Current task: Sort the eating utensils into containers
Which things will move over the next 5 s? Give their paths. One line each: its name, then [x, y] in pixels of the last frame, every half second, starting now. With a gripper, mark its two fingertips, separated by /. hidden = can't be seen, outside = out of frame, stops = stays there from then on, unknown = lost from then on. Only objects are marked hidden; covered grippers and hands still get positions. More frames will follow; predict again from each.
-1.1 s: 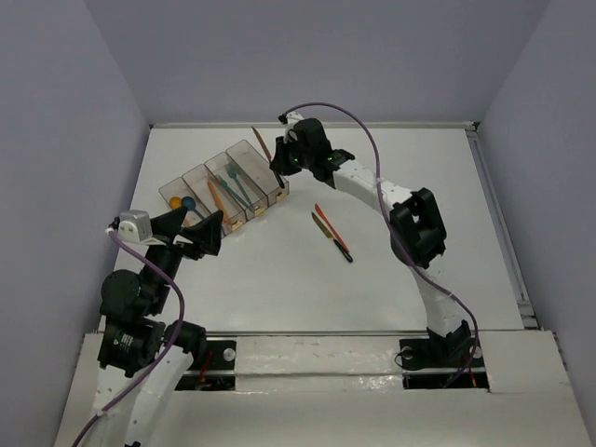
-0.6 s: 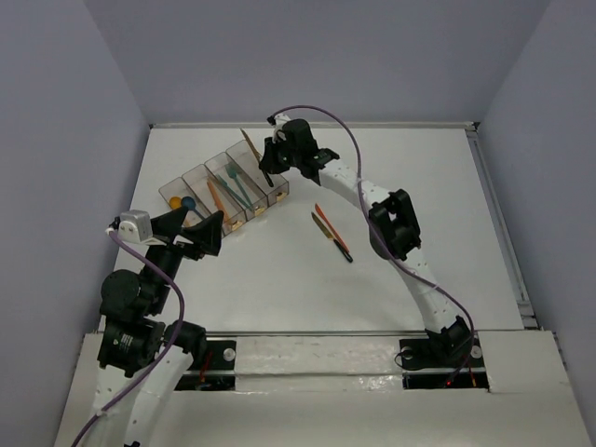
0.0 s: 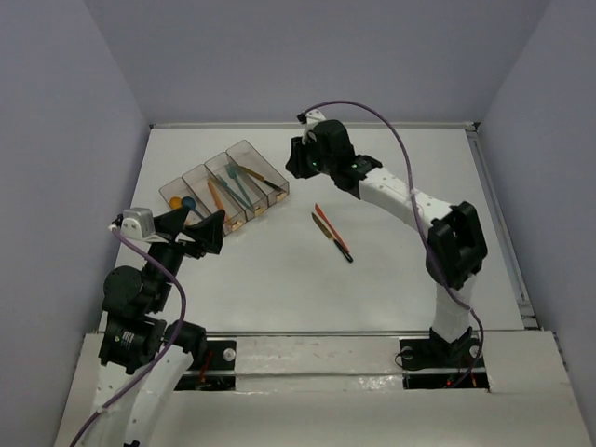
gold knife with black handle: [332, 237] [332, 237] [331, 236] [325, 233] [317, 230] [291, 181] [252, 153] [255, 171] stops
right gripper: [291, 173]/[286, 167] [346, 254]/[340, 244] [345, 254]/[340, 245] [331, 250]/[327, 242] [324, 246]/[321, 238] [300, 201]/[296, 194] [262, 172]/[258, 165] [265, 177]/[260, 168] [293, 190]/[288, 179] [325, 229]/[320, 217] [332, 234]/[328, 224]

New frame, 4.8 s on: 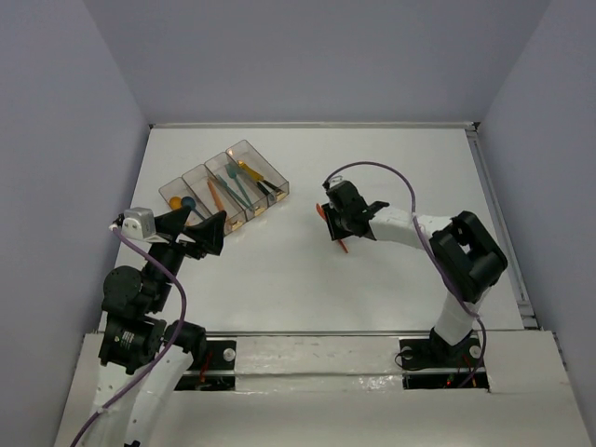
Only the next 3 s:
orange plastic knife: [332, 227] [327, 218] [291, 170] [265, 162] [254, 171] [253, 176] [253, 176]
left gripper: [191, 207]/[226, 210] [191, 207]/[226, 210] [191, 207]/[226, 210] [191, 207]/[227, 211] [191, 208]/[226, 211] [185, 208]/[221, 211] [175, 208]/[211, 211]
right gripper: [333, 238]/[329, 226] [331, 229]/[327, 221] [297, 184]/[294, 178] [271, 172]/[266, 166] [269, 176]/[259, 167] [322, 189]/[327, 174] [406, 217]/[432, 208]

